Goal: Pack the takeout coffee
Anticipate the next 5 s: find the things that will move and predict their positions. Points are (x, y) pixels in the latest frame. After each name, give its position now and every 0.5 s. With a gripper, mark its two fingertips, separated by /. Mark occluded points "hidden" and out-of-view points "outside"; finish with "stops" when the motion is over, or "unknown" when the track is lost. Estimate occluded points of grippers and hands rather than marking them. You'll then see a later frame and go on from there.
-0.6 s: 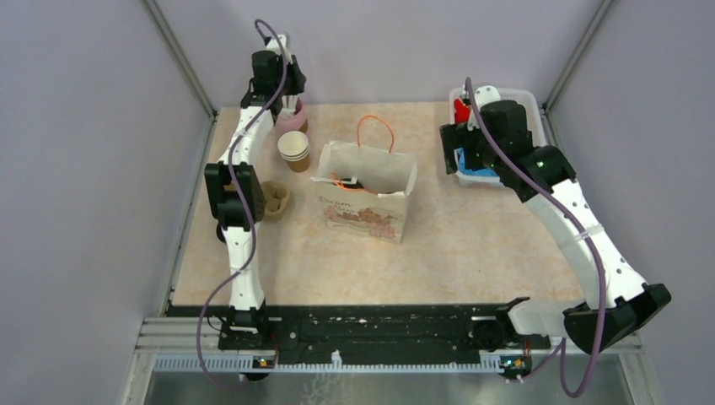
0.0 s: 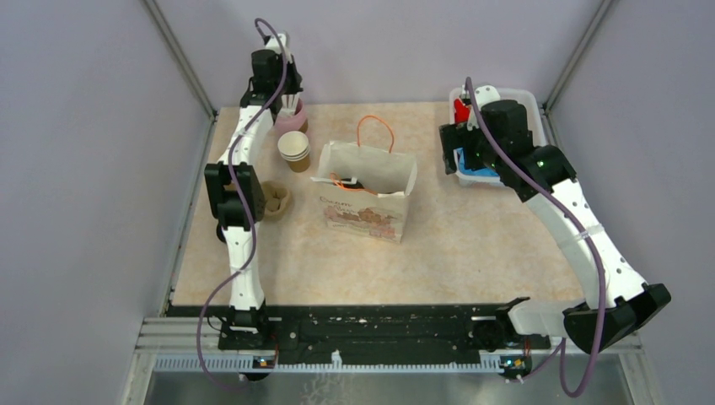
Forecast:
white wrapped straw: (290, 103) (290, 103) (290, 103) (290, 103) (290, 103) (290, 103) (279, 73) (299, 84) (340, 131) (347, 169) (343, 183)
robot's left gripper: (300, 78)/(300, 78) (296, 70)/(296, 70) (288, 65)/(299, 66) (294, 87)/(306, 87) (298, 88)/(305, 89) (299, 83)/(299, 83) (275, 30)/(275, 30) (250, 2)/(250, 2) (308, 82)/(308, 82) (356, 128)/(359, 128) (313, 137)/(341, 135)
robot's right gripper: (446, 156)/(484, 145) (450, 152)/(490, 143) (451, 149)/(490, 142) (450, 150)/(489, 142) (448, 151)/(487, 143) (447, 151)/(486, 143) (456, 148)/(496, 140) (455, 149)/(493, 143) (455, 154)/(492, 149) (461, 158)/(497, 155) (463, 158)/(500, 154)

